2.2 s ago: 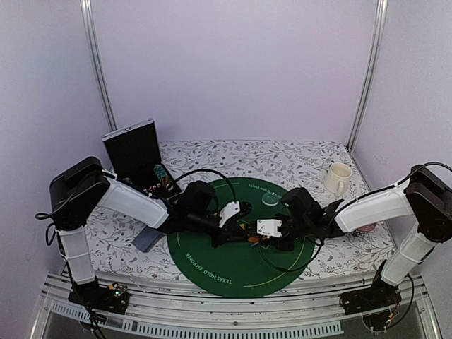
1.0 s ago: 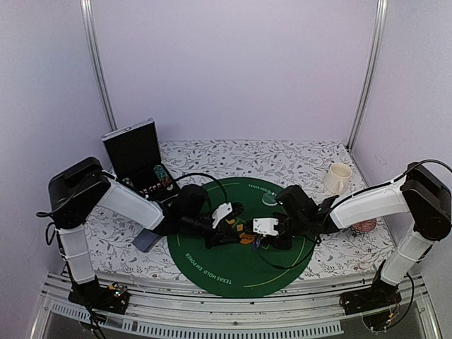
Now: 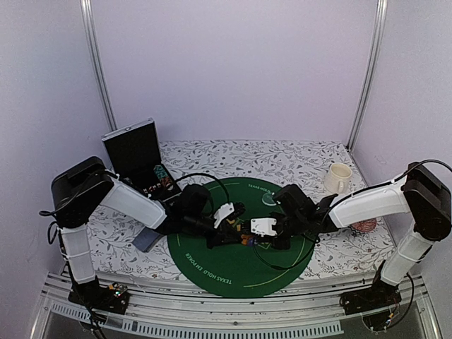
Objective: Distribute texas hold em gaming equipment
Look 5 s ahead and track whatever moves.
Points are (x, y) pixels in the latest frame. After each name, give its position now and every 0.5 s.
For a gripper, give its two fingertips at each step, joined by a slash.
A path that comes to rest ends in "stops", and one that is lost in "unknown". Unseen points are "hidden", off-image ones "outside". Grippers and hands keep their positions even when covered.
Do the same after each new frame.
orange big blind button: (246, 239) (243, 235) (239, 231) (234, 207) (225, 191) (220, 193) (208, 191) (193, 187) (189, 186) (200, 186) (204, 238)
purple small blind button: (252, 241) (254, 227) (256, 213) (288, 167) (298, 166) (290, 187) (254, 189) (202, 187) (193, 202) stops
robot's left gripper: (241, 240)/(241, 240) (236, 239)/(236, 239) (231, 232)/(231, 232) (227, 210)/(227, 210) (217, 194)/(217, 194) (213, 197)/(213, 197) (207, 202)/(207, 202) (188, 193)/(188, 193) (185, 192)/(185, 192) (194, 190)/(194, 190) (201, 259)/(201, 259)
robot's right gripper: (258, 241)/(258, 237) (258, 242)/(258, 241) (264, 214)/(264, 213) (298, 164)/(298, 164) (303, 165)/(304, 165) (294, 190)/(294, 190) (275, 188)/(276, 189) (206, 186)/(206, 186) (195, 201)/(198, 204) (212, 160)/(222, 167) (258, 184)/(271, 184)

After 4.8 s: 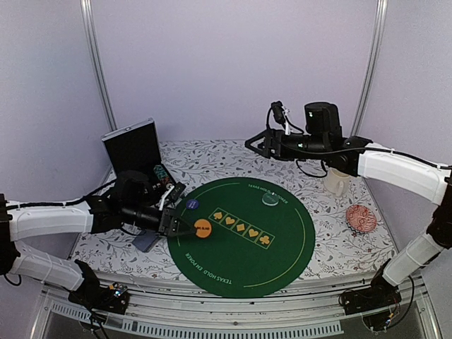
orange big blind button: (203, 228) (206, 251) (209, 270) stops
robot's left gripper: (196, 231)/(196, 231) (202, 270)/(202, 270) (195, 248)/(205, 248) (152, 154)/(177, 156) (121, 169)/(144, 168) (118, 187)/(134, 195) (123, 189)/(135, 196) (126, 190)/(135, 196) (129, 191)/(139, 196) (131, 187)/(140, 193) (133, 187)/(139, 191)
robot's right gripper: (246, 146)/(258, 149) (266, 191)/(280, 191) (269, 189)/(282, 189) (272, 178)/(287, 173) (281, 176)/(297, 169) (280, 180)/(296, 172) (279, 182)/(294, 175) (278, 182)/(293, 175) stops

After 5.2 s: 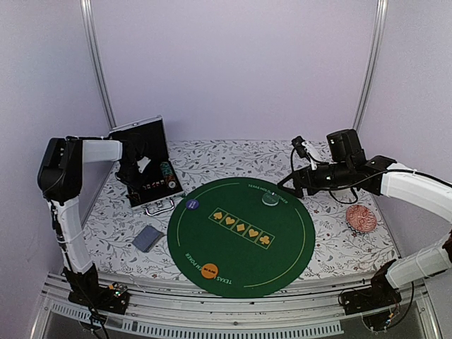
purple and white chip stack: hidden hidden (225, 167) (230, 172) (238, 179) (240, 186) (206, 204) (188, 212) (185, 213) (184, 213) hidden
robot's left gripper: (133, 186)/(139, 190) (133, 172)/(139, 174) (180, 148)/(186, 147) (243, 183)/(247, 181) (246, 182)/(251, 179) (243, 184)/(248, 182) (203, 203)/(210, 203) (181, 215)/(188, 217) (184, 214)/(190, 216) (183, 219)/(191, 222) (172, 215)/(178, 218)
robot's right gripper: (279, 186)/(293, 179) (279, 187)/(294, 180) (280, 180)/(294, 173) (247, 195)/(259, 174) (239, 189)/(249, 170) (240, 191)/(248, 177) (243, 202)/(255, 179) (248, 200)/(261, 177) (251, 199)/(264, 175) stops

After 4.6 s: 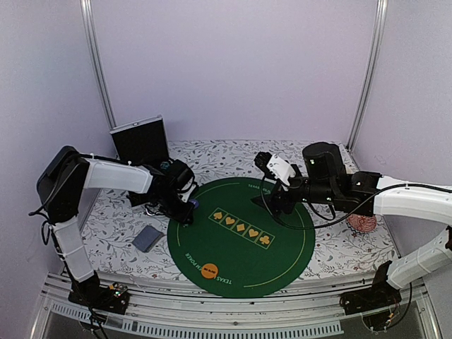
robot's left gripper: (184, 219)/(189, 221) (167, 209)/(174, 213) (173, 213)/(180, 217) (181, 216)/(187, 217) (187, 215)/(192, 213) (183, 217)/(188, 214) (180, 212)/(187, 212) (183, 213)/(195, 217) (183, 213)/(196, 218) (186, 214)/(191, 216) (169, 206)/(176, 210)

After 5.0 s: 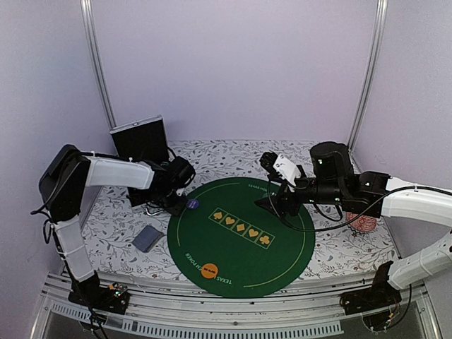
robot's left gripper: (169, 206)/(176, 210) (176, 207)/(181, 213) (175, 206)/(185, 216) (179, 204)/(199, 221) (190, 199)/(212, 213) (164, 159)/(183, 168) (165, 172)/(177, 184) (165, 176)/(174, 185) (169, 178)/(178, 188) (170, 172)/(181, 185) (172, 174)/(180, 183)
robot's right gripper: (255, 202)/(268, 178) (255, 203)/(268, 178) (255, 203)/(268, 178) (256, 203)/(269, 179) (261, 198)/(274, 173) (266, 196)/(280, 168) stops

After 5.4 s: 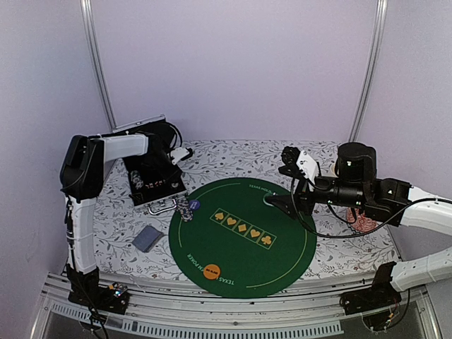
dark red and black chip stack: (173, 180) hidden hidden hidden hidden (172, 145) (218, 198) (241, 245) (244, 264) stops
robot's left gripper: (172, 174)/(179, 183) (172, 179)/(179, 188) (169, 174)/(179, 186) (169, 180)/(177, 189) (171, 182)/(175, 186) (170, 147)/(177, 150) (218, 208)/(224, 205) (239, 250)/(244, 247) (240, 271)/(247, 269) (239, 269)/(245, 266) (239, 268)/(245, 265)
robot's right gripper: (266, 198)/(279, 171) (266, 199)/(278, 171) (266, 200)/(278, 172) (266, 201)/(278, 173) (266, 201)/(278, 173) (266, 198)/(280, 172) (248, 205)/(262, 179) (242, 251)/(252, 223) (254, 265)/(264, 240) (243, 272)/(253, 248) (239, 275)/(247, 254)

